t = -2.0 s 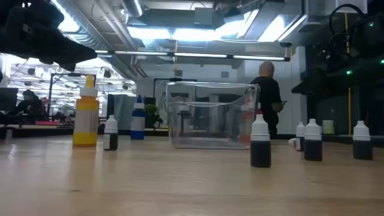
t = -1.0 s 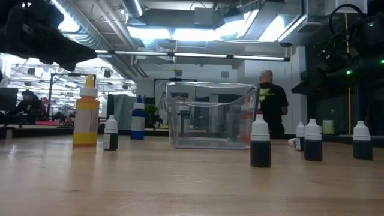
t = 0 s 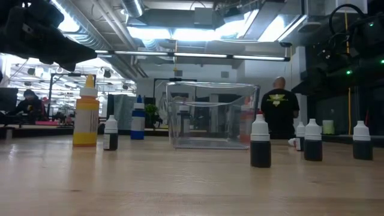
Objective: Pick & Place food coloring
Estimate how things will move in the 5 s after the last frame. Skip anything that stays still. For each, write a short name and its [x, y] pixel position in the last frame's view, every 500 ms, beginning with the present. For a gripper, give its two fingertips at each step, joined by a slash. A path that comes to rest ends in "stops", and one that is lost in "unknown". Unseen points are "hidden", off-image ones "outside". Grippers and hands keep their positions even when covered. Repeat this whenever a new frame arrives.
robot's left gripper: [97, 57]/[95, 55] [97, 57]/[95, 55] [97, 56]/[95, 54] [98, 53]/[96, 50] [101, 53]/[99, 47] [103, 32]/[103, 21] [112, 22]/[117, 10] [131, 29]/[141, 20] [139, 31]/[153, 19] [95, 20]/[111, 5] [9, 17]/outside

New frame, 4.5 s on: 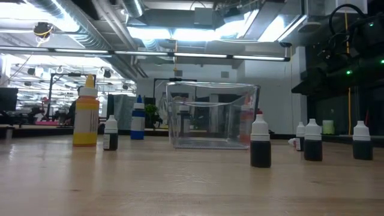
small dark dropper bottle with white cap: hidden hidden hidden hidden hidden hidden hidden hidden hidden [121, 8] [175, 45]
robot's left gripper: [95, 20]/[111, 5] [9, 17]/outside outside outside outside outside outside outside outside [124, 6]/[123, 2] [177, 44]/[178, 42]

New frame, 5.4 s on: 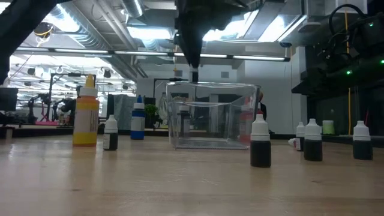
small dark dropper bottle with white cap: [194, 73] [194, 94] [191, 111] [187, 125] [184, 131] [182, 131] stops
robot's left gripper: [194, 69]/[195, 68] [194, 90]/[195, 90] [191, 106]/[193, 105] [186, 116]/[187, 116] [183, 123]/[185, 123] [181, 121]/[186, 119] [183, 98]/[189, 94] [159, 73]/[171, 68] [108, 51]/[123, 48] [41, 61]/[58, 63] outside/[16, 97]

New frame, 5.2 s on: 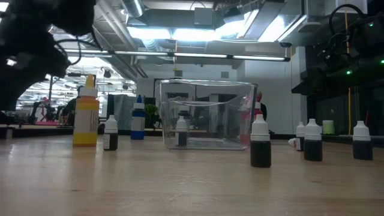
small dropper bottle with red label: hidden hidden hidden hidden hidden hidden hidden hidden hidden [0, 137] [4, 109]
large yellow food coloring bottle: [86, 114] [86, 114] [87, 114] [89, 114] [88, 114] [88, 114] [91, 114] [91, 114] [92, 114] [98, 114] [97, 114]

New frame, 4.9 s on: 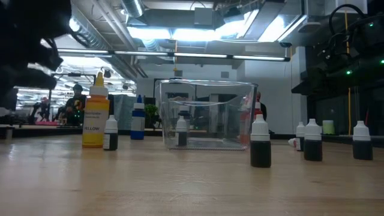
small dropper bottle with red label: [1, 112] [25, 91] [52, 74] [72, 46] [91, 17] [101, 1] hidden hidden hidden [208, 144] [232, 149]
robot's left gripper: outside [17, 87]/[20, 87] [47, 71]/[49, 71] [79, 43]/[81, 41] [129, 10]/[131, 7] outside outside outside outside outside outside
robot's right gripper: [293, 94]/[303, 96] [293, 94]/[303, 96] [293, 94]/[303, 96] [293, 94]/[303, 96] [286, 52]/[286, 68] outside outside outside outside outside outside

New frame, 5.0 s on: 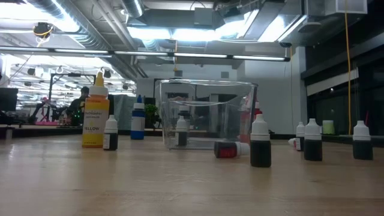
small dark dropper bottle with white cap: [181, 131] [181, 131] [181, 131] [181, 131] [181, 131] [182, 131] [186, 131] [186, 131] [187, 131] [191, 132] [194, 132]
clear plastic bin: [208, 115] [208, 115] [208, 115] [208, 115] [208, 115] [209, 115] [213, 115] [214, 115] [214, 115] [218, 116] [222, 116]
robot's left gripper: outside outside outside [182, 39]/[189, 18] [197, 102]/[207, 96] [213, 103]/[224, 100] [217, 113]/[228, 113] [214, 109]/[223, 112] [217, 125]/[225, 134] [209, 139]/[216, 150] [218, 138]/[226, 148]

